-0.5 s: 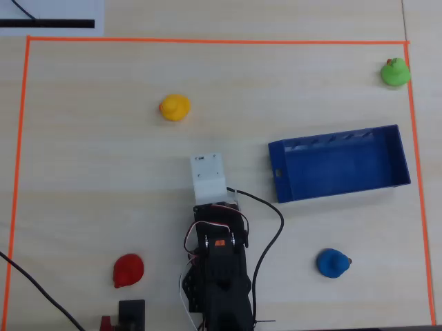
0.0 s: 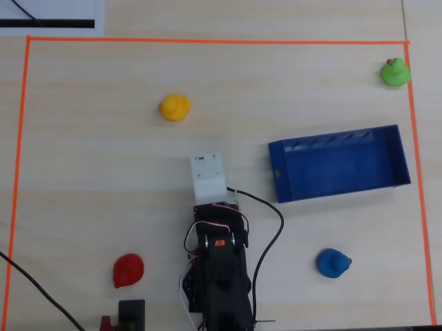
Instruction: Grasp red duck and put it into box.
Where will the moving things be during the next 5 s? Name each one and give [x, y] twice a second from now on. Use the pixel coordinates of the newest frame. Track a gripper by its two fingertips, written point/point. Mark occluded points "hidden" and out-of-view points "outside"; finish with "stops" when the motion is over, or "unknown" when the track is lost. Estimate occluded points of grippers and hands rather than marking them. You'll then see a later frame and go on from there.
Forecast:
gripper: [216, 205]/[215, 205] [216, 205]/[215, 205] [216, 205]/[215, 205] [216, 205]/[215, 205] [216, 205]/[215, 205] [212, 205]/[212, 205] [161, 197]/[150, 203] [138, 248]/[122, 259] [142, 252]/[123, 263] [149, 260]/[129, 269] [131, 269]/[112, 281]

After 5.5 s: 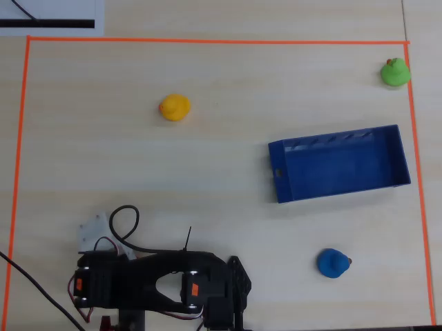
red duck: [128, 270] hidden hidden [131, 251] hidden hidden hidden hidden [329, 166] stops
gripper: [135, 270]/[116, 280] [140, 266]/[122, 276] [145, 265]/[140, 268] [132, 228]/[126, 231] [220, 107]/[213, 106] [356, 150]/[350, 146] [350, 161]/[345, 157] [343, 161]/[330, 149] [253, 141]/[253, 141] [213, 206]/[213, 206] [216, 207]/[216, 207]

